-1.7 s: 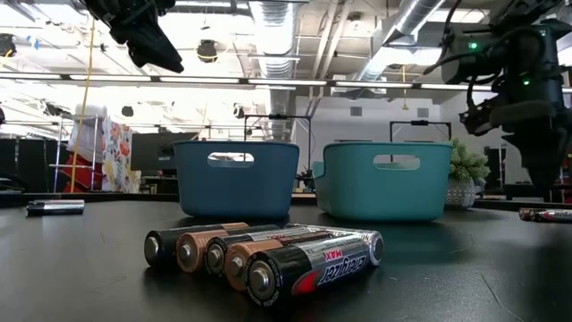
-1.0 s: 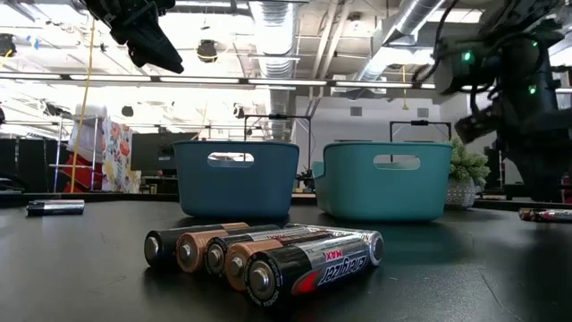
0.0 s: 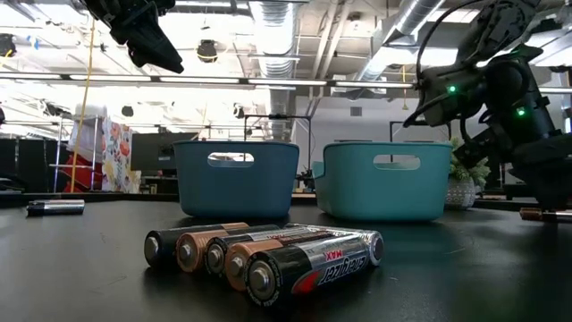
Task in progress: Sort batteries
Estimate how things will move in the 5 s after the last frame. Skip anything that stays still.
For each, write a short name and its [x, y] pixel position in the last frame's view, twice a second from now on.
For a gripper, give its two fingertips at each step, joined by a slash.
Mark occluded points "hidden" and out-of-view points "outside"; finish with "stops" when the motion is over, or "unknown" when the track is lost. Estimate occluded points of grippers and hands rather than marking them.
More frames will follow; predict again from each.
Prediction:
copper and black battery: [548, 215] [455, 127] [338, 94] hidden hidden hidden hidden hidden hidden hidden hidden
right gripper: [555, 216]/[549, 213] [457, 131]/[453, 128] [337, 99]/[334, 96] [270, 148]/[268, 145] [255, 190]/[253, 187] [255, 198]/[249, 195] [270, 136]/[265, 132] [342, 65]/[336, 60] [484, 74]/[479, 70] [565, 157]/[556, 153] [568, 192]/[556, 187]

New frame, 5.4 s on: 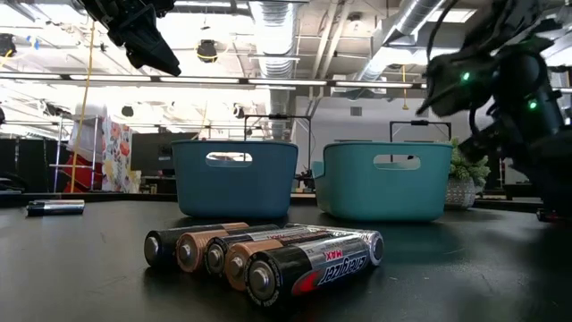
silver and black battery: [559, 216] [559, 216] [559, 195] [452, 73] [360, 98] hidden hidden hidden hidden hidden hidden
right gripper: [569, 220]/[556, 214] [565, 220]/[558, 215] [558, 198]/[552, 193] [451, 74]/[448, 71] [357, 100]/[354, 97] [375, 166]/[372, 164] [375, 159]/[368, 157] [383, 98]/[376, 89] [434, 96]/[426, 84] [509, 158]/[500, 149] [528, 180]/[521, 165]

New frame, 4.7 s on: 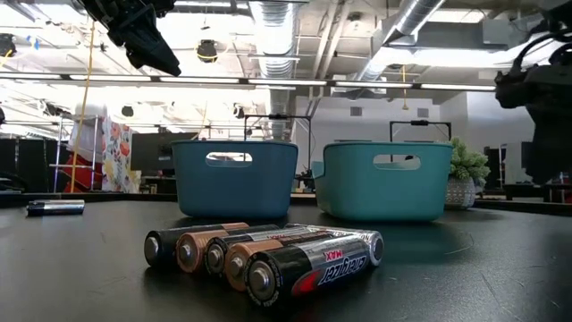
right gripper: [539, 183]/[529, 174] [520, 177]/[515, 159] [505, 182]/[502, 170] [482, 200]/[477, 193] [474, 220]/[467, 212] [452, 219]/[444, 211] [435, 217]/[425, 211] [427, 216]/[418, 210] [424, 215]/[415, 210] stops

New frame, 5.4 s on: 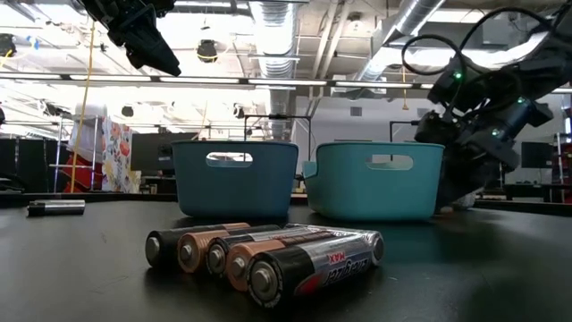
copper and black battery: [439, 209] [410, 159] [381, 108] [296, 97] hidden hidden hidden hidden hidden hidden hidden
left gripper: [179, 72]/[175, 74] [179, 72]/[175, 74] [179, 72]/[175, 74] [179, 72]/[175, 74] [179, 72]/[175, 74] [179, 72]/[175, 74] [179, 72]/[176, 74] [180, 72]/[177, 73] [182, 70]/[179, 71] [184, 54]/[180, 56] [149, 67]/[146, 69]
right gripper: [434, 212]/[430, 207] [406, 161]/[402, 157] [379, 109]/[375, 106] [292, 100]/[289, 97] [260, 159]/[257, 156] [251, 185]/[244, 182] [268, 141]/[253, 134] [328, 86]/[315, 75] [428, 106]/[418, 96] [480, 118]/[473, 112] [495, 126]/[490, 122]

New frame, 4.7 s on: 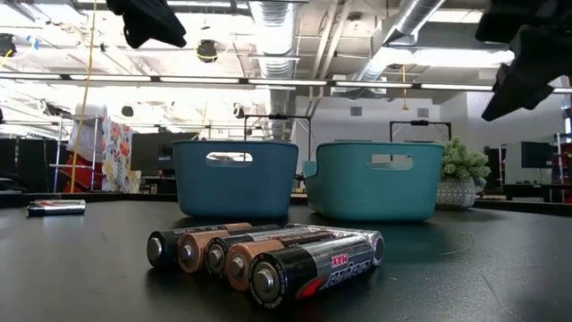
silver and black battery: [57, 206] [57, 206] [57, 206] [57, 206] [59, 206] [61, 206] [96, 178] [192, 118] [307, 106] hidden hidden
left gripper: [184, 44]/[181, 46] [125, 82]/[122, 84] [86, 123]/[88, 124] [60, 182]/[64, 180] [52, 206]/[56, 203] [56, 208]/[60, 205] [91, 181]/[94, 179] [187, 122]/[189, 120] [318, 126]/[320, 124] [351, 179]/[353, 177] [353, 185]/[355, 182]
right gripper: [488, 121]/[483, 117] [500, 130]/[494, 125] [509, 131]/[502, 126] [492, 134]/[486, 123] [485, 136]/[479, 122] [485, 136]/[478, 122] [484, 137]/[477, 123] [483, 143]/[476, 130] [480, 154]/[474, 143] [483, 157]/[478, 145] [485, 157]/[480, 145]

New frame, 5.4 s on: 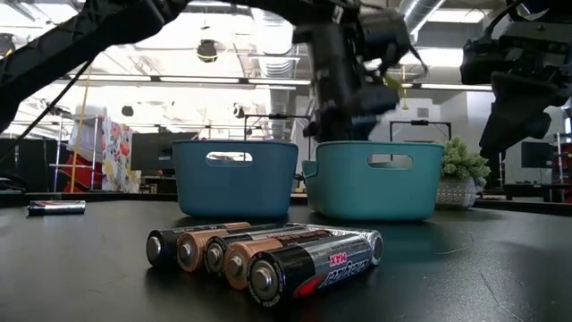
silver and black battery: [56, 208] [56, 208] [56, 208] [56, 208] [56, 208] [56, 208] [66, 194] [128, 137] [219, 80] hidden hidden
left gripper: [351, 177]/[353, 174] [251, 109]/[253, 110] [138, 85]/[141, 87] [50, 146]/[57, 145] [49, 197]/[56, 194] [59, 214]/[62, 208] [71, 199]/[73, 195] [131, 141]/[134, 138] [253, 103]/[255, 101] [354, 166]/[355, 163] [359, 196]/[360, 193]
right gripper: [486, 157]/[481, 146] [487, 157]/[483, 146] [488, 158]/[482, 145] [489, 158]/[480, 144] [488, 156]/[477, 142] [485, 154]/[475, 140] [483, 153]/[475, 139] [481, 153]/[477, 142] [483, 154]/[478, 150] [491, 155]/[485, 151] [520, 153]/[510, 149]

